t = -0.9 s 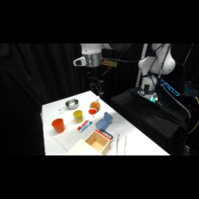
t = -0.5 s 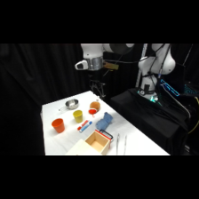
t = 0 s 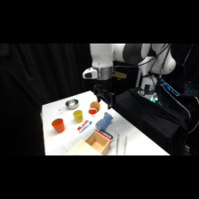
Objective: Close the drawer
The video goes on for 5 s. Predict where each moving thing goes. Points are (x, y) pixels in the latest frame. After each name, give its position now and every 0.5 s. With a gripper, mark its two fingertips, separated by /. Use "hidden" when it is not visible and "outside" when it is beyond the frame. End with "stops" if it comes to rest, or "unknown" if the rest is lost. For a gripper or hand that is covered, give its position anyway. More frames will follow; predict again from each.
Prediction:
wooden drawer with red front and black handle: (98, 142) (98, 142) (98, 142) (98, 142) (98, 142) (98, 142) (98, 142) (98, 142) (97, 143) (93, 148) (88, 154)
gripper: (99, 101)/(109, 108) (100, 111)/(111, 118) (103, 121)/(115, 129) (105, 128)/(117, 136) (107, 132)/(119, 140) (108, 131)/(119, 139) (104, 132)/(114, 140) (104, 136)/(115, 145) (102, 139)/(113, 149) (99, 141)/(111, 151) (94, 148)/(107, 159)

